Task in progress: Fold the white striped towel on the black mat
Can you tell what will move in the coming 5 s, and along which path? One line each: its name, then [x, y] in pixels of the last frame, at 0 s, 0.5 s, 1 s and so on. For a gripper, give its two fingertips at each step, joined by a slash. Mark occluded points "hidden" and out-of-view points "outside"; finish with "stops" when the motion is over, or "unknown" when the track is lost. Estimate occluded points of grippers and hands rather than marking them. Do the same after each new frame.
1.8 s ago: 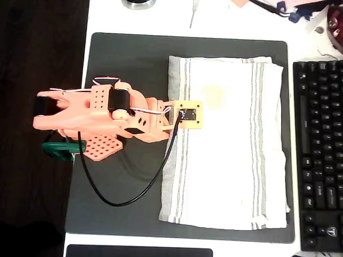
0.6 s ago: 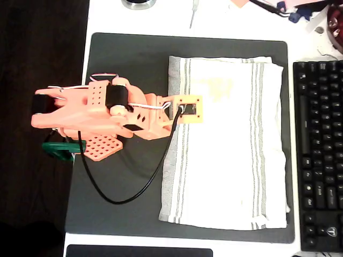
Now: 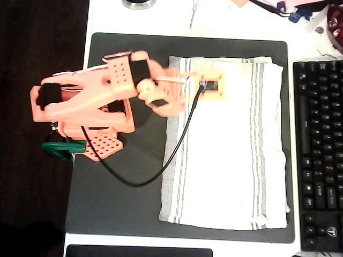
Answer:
white striped towel: [224, 142] [224, 142] [224, 142] [224, 142] [224, 142] [223, 134] [222, 123] [221, 122] [221, 123] [222, 153] [220, 160]
orange robot gripper: [186, 99]/[190, 98] [207, 65]/[213, 64] [217, 62]/[227, 62] [224, 61]/[236, 62] [228, 63]/[236, 65] [226, 55]/[232, 56] [223, 44]/[228, 45] [226, 48]/[230, 49] [229, 56]/[233, 57] [225, 129]/[228, 131] [211, 182]/[214, 184]

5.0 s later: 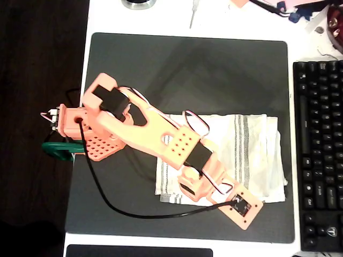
white striped towel: [220, 160] [220, 160] [220, 160] [220, 160] [220, 160] [215, 160] [207, 161] [200, 162] [205, 162] [223, 165] [237, 167]
orange robot gripper: [211, 182]/[214, 184] [182, 153]/[188, 155] [161, 145]/[167, 147] [151, 144]/[160, 146] [150, 147]/[165, 148] [150, 149]/[164, 151] [149, 151]/[158, 152] [149, 151]/[154, 152] [169, 149]/[172, 149] [206, 149]/[210, 149] [243, 153]/[247, 153]

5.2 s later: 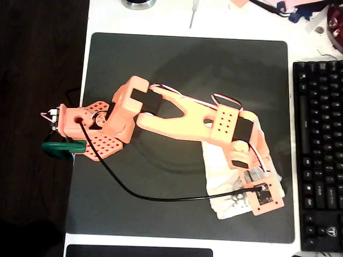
white striped towel: [240, 168] [251, 168] [247, 167] [247, 167] [247, 163] [247, 165] [247, 165] [247, 165] [247, 165] [250, 163] [230, 162]
orange robot gripper: [254, 156]/[258, 156] [263, 159]/[284, 149] [256, 147]/[280, 130] [247, 129]/[257, 122] [253, 121]/[261, 116] [256, 154]/[272, 146] [242, 157]/[264, 150] [221, 158]/[248, 151] [213, 163]/[243, 156] [225, 157]/[237, 153] [207, 156]/[223, 157]

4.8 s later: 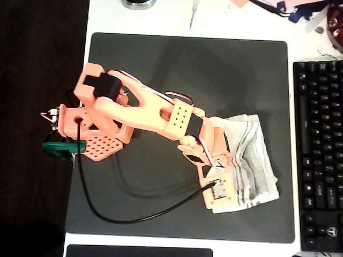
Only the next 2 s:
white striped towel: [237, 163] [220, 161] stops
orange robot gripper: [215, 156]/[229, 156] [194, 155]/[214, 157] [185, 137]/[197, 138] [177, 123]/[181, 123] [173, 125]/[176, 124]

